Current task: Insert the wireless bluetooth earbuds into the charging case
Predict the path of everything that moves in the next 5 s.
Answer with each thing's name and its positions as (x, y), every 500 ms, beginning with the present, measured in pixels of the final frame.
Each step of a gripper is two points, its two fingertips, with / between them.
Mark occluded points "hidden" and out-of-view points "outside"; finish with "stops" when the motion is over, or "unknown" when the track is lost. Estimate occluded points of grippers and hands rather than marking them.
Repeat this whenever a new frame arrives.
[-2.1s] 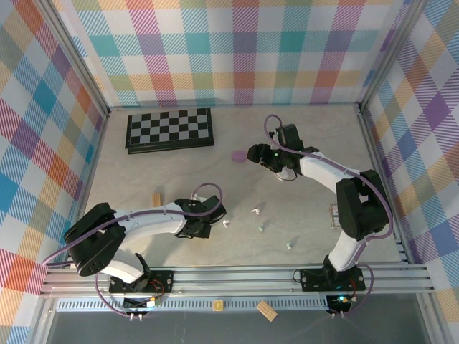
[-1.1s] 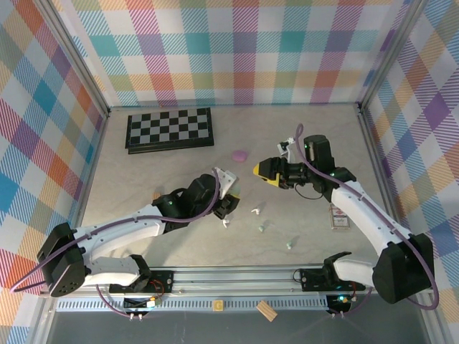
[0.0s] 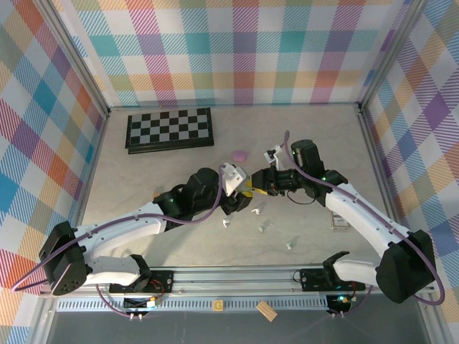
mint green charging case: (245, 184) (248, 169) (250, 157) (251, 155) (251, 156) (249, 162) (248, 172) (247, 178) (246, 180) stops
robot's left gripper: (242, 183)/(251, 194) (235, 165)/(255, 187) (238, 152)/(253, 169) (251, 153)/(260, 167) (253, 154)/(259, 163) (252, 158)/(257, 166) (246, 172)/(249, 181) (247, 179)/(249, 188) (246, 180)/(248, 189) stops
robot's right gripper: (246, 185)/(249, 187) (255, 165)/(255, 168) (256, 154)/(255, 158) (257, 153)/(256, 157) (258, 154)/(257, 157) (263, 147)/(268, 154) (259, 181)/(271, 159) (250, 185)/(260, 159) (252, 169)/(269, 144) (250, 184)/(261, 155) (246, 188)/(255, 160)

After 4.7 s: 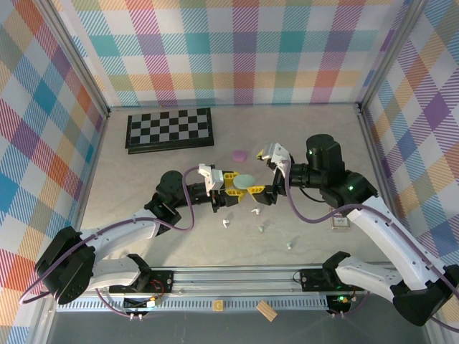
mint green charging case: (244, 181) (244, 180) (242, 179) (239, 178) (236, 177) (235, 177) (236, 178) (237, 178) (231, 177) (223, 177) (218, 178)
mint green earbud: (289, 245) (289, 245) (289, 245) (289, 245) (289, 245) (289, 245) (289, 245) (289, 245) (285, 231) (279, 210) (278, 204)
robot's left gripper: (244, 181)/(246, 190) (245, 181)/(247, 191) (244, 182)/(246, 191) (243, 183)/(245, 192) (237, 180)/(239, 189) (236, 180)/(238, 189) (236, 180)/(239, 189) (237, 181)/(239, 189) (236, 181)/(238, 189) (224, 180)/(227, 188) (219, 181)/(222, 189)
robot's right gripper: (248, 188)/(257, 159) (247, 186)/(256, 158) (248, 169)/(264, 144) (248, 168)/(265, 144) (276, 168)/(296, 160) (277, 207)/(296, 214) (282, 236)/(295, 243) (284, 240)/(292, 245) (287, 238)/(290, 240) (275, 207)/(279, 207) (275, 201)/(285, 200)

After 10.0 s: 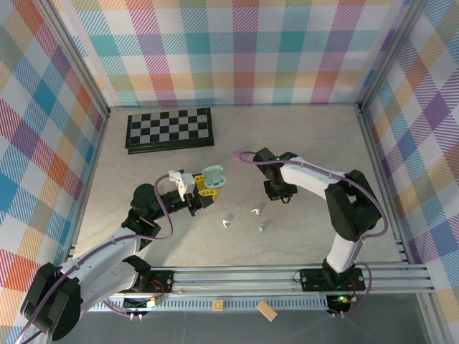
mint green charging case: (214, 177) (217, 176) (234, 173) (250, 169) (259, 169) (262, 170) (259, 168) (236, 163) (220, 158) stops
mint green earbud: hidden (279, 195) (272, 186) (265, 177) (262, 174) (263, 174) (260, 172) (238, 167) (222, 163) stops
robot's left gripper: (215, 180)/(218, 188) (218, 180)/(222, 188) (231, 172)/(236, 180) (250, 170)/(254, 177) (263, 172)/(267, 180) (263, 172)/(267, 180) (261, 169)/(265, 177) (233, 162)/(238, 169) (215, 159)/(221, 165) stops
robot's right gripper: (280, 196)/(284, 195) (277, 191)/(282, 192) (273, 179)/(278, 180) (264, 172)/(268, 174) (261, 168)/(265, 170) (261, 168)/(265, 170) (263, 167)/(270, 170) (267, 199)/(277, 203) (248, 230)/(258, 235) (252, 227)/(263, 232) (256, 212)/(266, 217)

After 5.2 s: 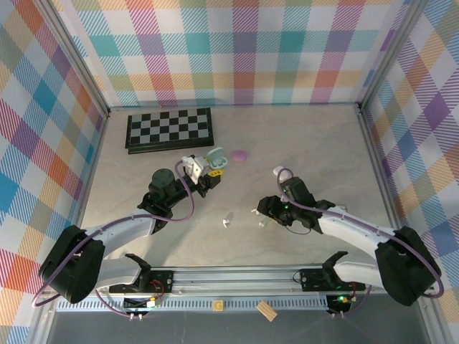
mint green charging case: (217, 158) (217, 158) (217, 158) (217, 158) (217, 159) (220, 163) (230, 176) (243, 187) (249, 188) stops
mint green earbud: (219, 163) (219, 163) (219, 163) (219, 163) (220, 164) (223, 168) (232, 182) (244, 192) (250, 193) stops
mint green earbud: (261, 224) (260, 224) (257, 223) (257, 222) (257, 222) (260, 216) (261, 198) (258, 191) (256, 191) stops
robot's left gripper: (216, 162)/(222, 168) (216, 162)/(221, 168) (215, 162)/(221, 168) (216, 162)/(221, 168) (216, 162)/(222, 169) (218, 165)/(223, 171) (229, 179)/(234, 186) (242, 191)/(245, 199) (248, 191)/(251, 199) stops
robot's right gripper: (258, 209)/(268, 215) (258, 219)/(266, 226) (257, 218)/(262, 223) (255, 218)/(260, 222) (257, 219)/(259, 221) (263, 212)/(266, 213) (262, 193)/(266, 193) (259, 186)/(262, 186) (257, 188)/(260, 188) stops

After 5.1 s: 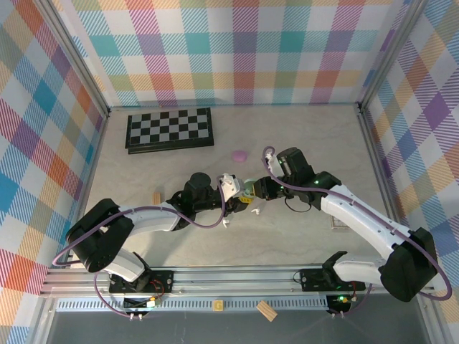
mint green charging case: (250, 188) (250, 188) (250, 188) (251, 187) (251, 186) (250, 185) (248, 186) (247, 185) (247, 179) (245, 174) (244, 173)
robot's left gripper: (249, 191)/(252, 199) (249, 191)/(252, 199) (249, 191)/(252, 198) (250, 190)/(253, 198) (251, 188)/(253, 196) (250, 186)/(253, 194) (248, 186)/(251, 194) (245, 183)/(249, 191) (246, 177)/(249, 185) (244, 172)/(248, 180) (239, 165)/(251, 188)
robot's right gripper: (254, 189)/(259, 188) (255, 189)/(259, 188) (257, 191)/(261, 189) (253, 189)/(258, 187) (255, 187)/(260, 185) (255, 187)/(265, 183) (248, 168)/(267, 165) (250, 177)/(269, 175) (250, 172)/(257, 180) (248, 169)/(249, 173) (250, 167)/(251, 171)

